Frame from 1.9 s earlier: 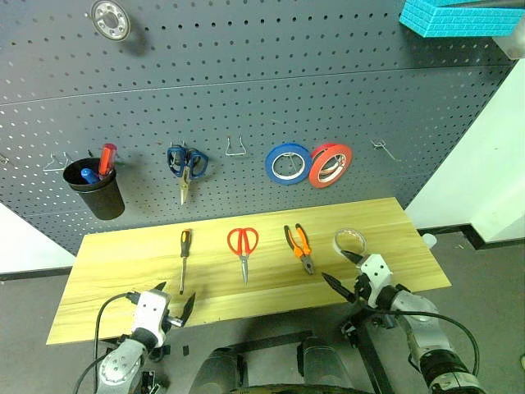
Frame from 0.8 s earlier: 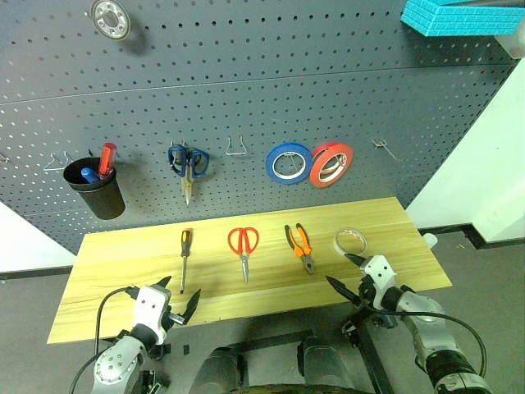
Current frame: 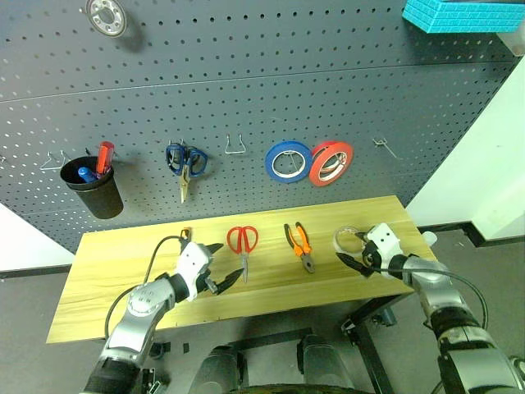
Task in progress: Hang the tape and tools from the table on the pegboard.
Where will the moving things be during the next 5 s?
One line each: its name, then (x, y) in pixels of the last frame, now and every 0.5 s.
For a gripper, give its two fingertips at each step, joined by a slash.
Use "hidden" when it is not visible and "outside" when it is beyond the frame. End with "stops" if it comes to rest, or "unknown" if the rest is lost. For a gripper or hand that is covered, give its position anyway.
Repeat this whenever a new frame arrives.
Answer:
white tape roll: (349, 240) (345, 239) (347, 240) (349, 242) (363, 226) (392, 185) (378, 170) (364, 155) (359, 154) (358, 152) (351, 150)
orange and black pliers: (300, 247) (295, 245) (296, 245) (296, 245) (297, 245) (293, 244) (291, 244) (290, 244) (289, 244) (288, 244) (283, 243)
red scissors: (243, 249) (239, 250) (239, 250) (239, 250) (240, 249) (237, 250) (234, 250) (233, 250) (232, 250) (231, 250) (227, 250)
black and orange screwdriver: (185, 256) (180, 259) (180, 259) (180, 259) (181, 258) (177, 260) (174, 262) (172, 263) (172, 263) (170, 263) (167, 265)
left gripper: (224, 245)/(244, 268) (253, 247)/(268, 275) (251, 251)/(266, 279) (248, 254)/(263, 283) (238, 244)/(255, 272) (226, 225)/(247, 252) (226, 227)/(247, 255) (224, 231)/(244, 259) (206, 240)/(222, 266) (201, 245)/(213, 273) (202, 250)/(212, 278)
right gripper: (336, 252)/(354, 234) (335, 265)/(345, 245) (337, 263)/(345, 248) (339, 260)/(345, 250) (353, 243)/(357, 236) (376, 202)/(381, 197) (364, 186)/(369, 181) (355, 183)/(359, 174) (307, 238)/(321, 224) (278, 248)/(296, 235) (271, 249)/(290, 237)

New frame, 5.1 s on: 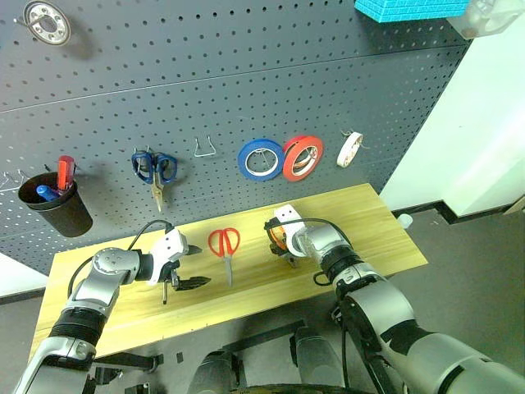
white tape roll: (349, 149) (346, 149) (346, 149) (348, 148) (357, 147) (367, 143) (383, 129) (381, 127) (381, 128) (381, 128) (390, 133)
orange and black pliers: (282, 243) (280, 242) (280, 243) (269, 234) (221, 161) (180, 94) (189, 66) (187, 75) (202, 88) (217, 102) (221, 103)
red scissors: (226, 250) (223, 251) (223, 251) (224, 250) (228, 247) (231, 242) (231, 231) (230, 231) (230, 231) (231, 231) (236, 230)
black and orange screwdriver: (166, 266) (163, 268) (163, 268) (164, 268) (167, 262) (169, 254) (167, 242) (166, 241) (166, 241) (167, 241) (173, 240)
left gripper: (203, 250)/(212, 279) (202, 252)/(212, 280) (201, 250)/(212, 277) (186, 248)/(202, 274) (164, 233)/(189, 255) (149, 222)/(180, 240) (162, 232)/(193, 251) (161, 231)/(193, 250) (160, 231)/(192, 249) (160, 230)/(191, 249) (166, 242)/(197, 257)
right gripper: (270, 249)/(290, 237) (267, 250)/(287, 239) (274, 252)/(283, 246) (268, 245)/(276, 239) (222, 181)/(236, 166) (183, 122)/(203, 100) (185, 97)/(208, 75) (184, 105)/(206, 81) (192, 103)/(223, 74) (201, 101)/(240, 67) (221, 155)/(255, 103)

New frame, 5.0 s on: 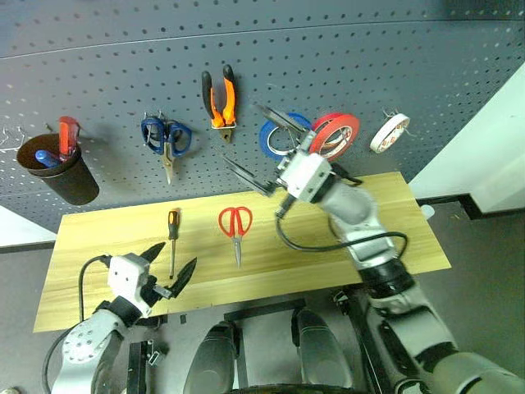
white tape roll: (390, 133) (385, 135) (384, 135) (383, 136) (378, 136) (380, 142) (381, 149) (380, 149) (375, 148) stops
orange and black pliers: (221, 103) (218, 107) (219, 108) (219, 110) (215, 112) (223, 116) (231, 120) (230, 122) (225, 123) stops
red scissors: (236, 230) (235, 231) (235, 230) (235, 230) (227, 224) (177, 192) (127, 161) (162, 161) (162, 169) stops
black and orange screwdriver: (173, 240) (171, 243) (172, 244) (173, 245) (170, 247) (174, 247) (178, 247) (178, 248) (175, 250) stops
left gripper: (166, 242)/(197, 257) (215, 232)/(251, 236) (222, 236)/(249, 239) (227, 238)/(243, 239) (224, 234)/(230, 234) (179, 204)/(188, 205) (134, 174)/(146, 176) (161, 174)/(173, 176) (162, 210)/(189, 214) (155, 229)/(184, 231) (150, 238)/(184, 238)
right gripper: (221, 155)/(255, 103) (290, 251)/(293, 211) (293, 249)/(297, 208) (293, 246)/(298, 205) (293, 240)/(300, 201) (283, 229)/(292, 185) (274, 218)/(283, 169) (276, 215)/(288, 167) (278, 223)/(288, 177) (278, 233)/(288, 187) (279, 243)/(287, 199)

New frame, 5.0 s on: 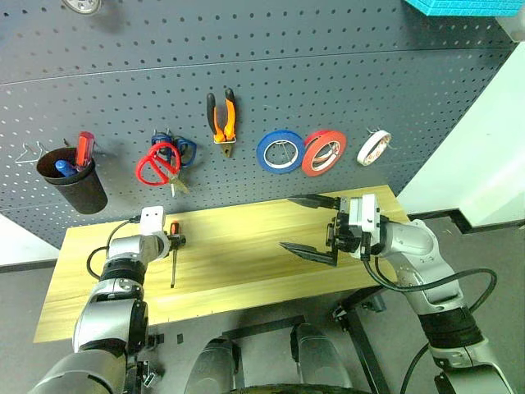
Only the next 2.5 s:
black and orange screwdriver: (174, 250) (170, 258) (166, 267) (103, 204) (2, 90) (26, 113)
left gripper: (150, 238)/(184, 238) (156, 245)/(177, 245) (162, 254)/(168, 254) (96, 195)/(105, 200) outside (10, 94)/(22, 97)
right gripper: (279, 243)/(287, 199) (284, 250)/(290, 206) (288, 257)/(293, 213) (275, 240)/(278, 190) (268, 206)/(272, 154) (269, 212)/(275, 163)

